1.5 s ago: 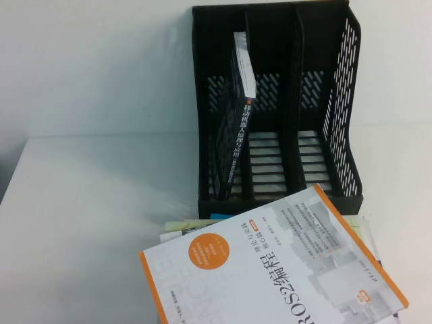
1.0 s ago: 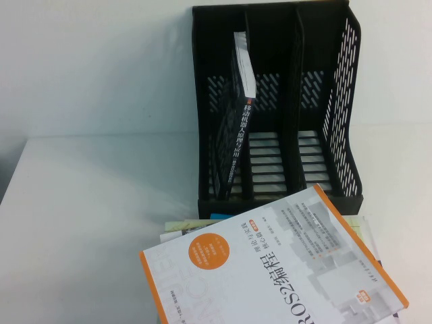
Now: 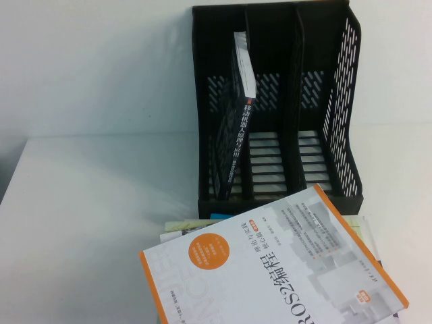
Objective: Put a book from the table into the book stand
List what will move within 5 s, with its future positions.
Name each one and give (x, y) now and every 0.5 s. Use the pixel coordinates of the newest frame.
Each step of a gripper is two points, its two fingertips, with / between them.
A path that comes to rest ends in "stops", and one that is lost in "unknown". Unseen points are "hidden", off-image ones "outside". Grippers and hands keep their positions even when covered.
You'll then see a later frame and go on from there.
white and orange ROS2 book: (265, 281) (265, 281) (265, 281) (265, 281) (265, 281) (265, 281) (245, 289) (225, 297) (213, 301) (205, 286) (185, 249)
robot's left gripper: outside outside outside outside (29, 204)/(29, 204) (61, 202)/(61, 202) (89, 277)/(89, 277) (96, 298)/(108, 286) outside/(125, 299) (137, 298)/(141, 285) (127, 243)/(128, 238)
robot's right gripper: outside outside outside outside outside (396, 235)/(396, 235) (359, 236)/(359, 236) (318, 260)/(318, 260) (317, 259)/(317, 259) (318, 255)/(318, 255) (352, 206)/(352, 206)

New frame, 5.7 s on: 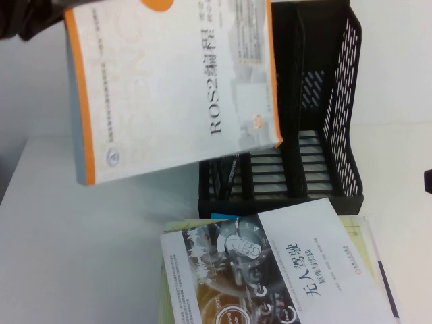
white and orange ROS2 book: (174, 73) (245, 57) (230, 78) (244, 109) (247, 112) (250, 115) (254, 117) (260, 113) (267, 110) stops
black book with white lettering: (234, 117) (234, 117) (209, 116) stops
robot's left gripper: outside outside (199, 11)/(207, 8) (219, 48)/(226, 45) (215, 33)/(237, 25) (192, 70)/(193, 70) (220, 198)/(220, 198) (227, 176)/(227, 176) (213, 87)/(213, 87) (178, 132)/(178, 132) (155, 219)/(155, 219)
robot's right gripper: (428, 182)/(428, 182) outside outside outside outside outside outside outside outside outside outside

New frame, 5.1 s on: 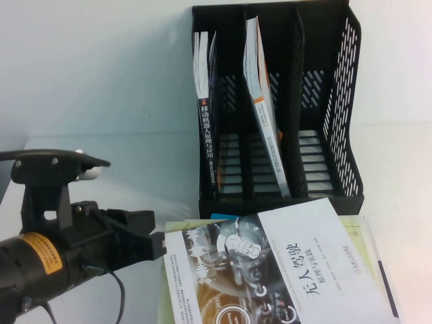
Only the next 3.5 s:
robot's left gripper: (155, 219)/(155, 219) (125, 209)/(125, 209) outside outside stops

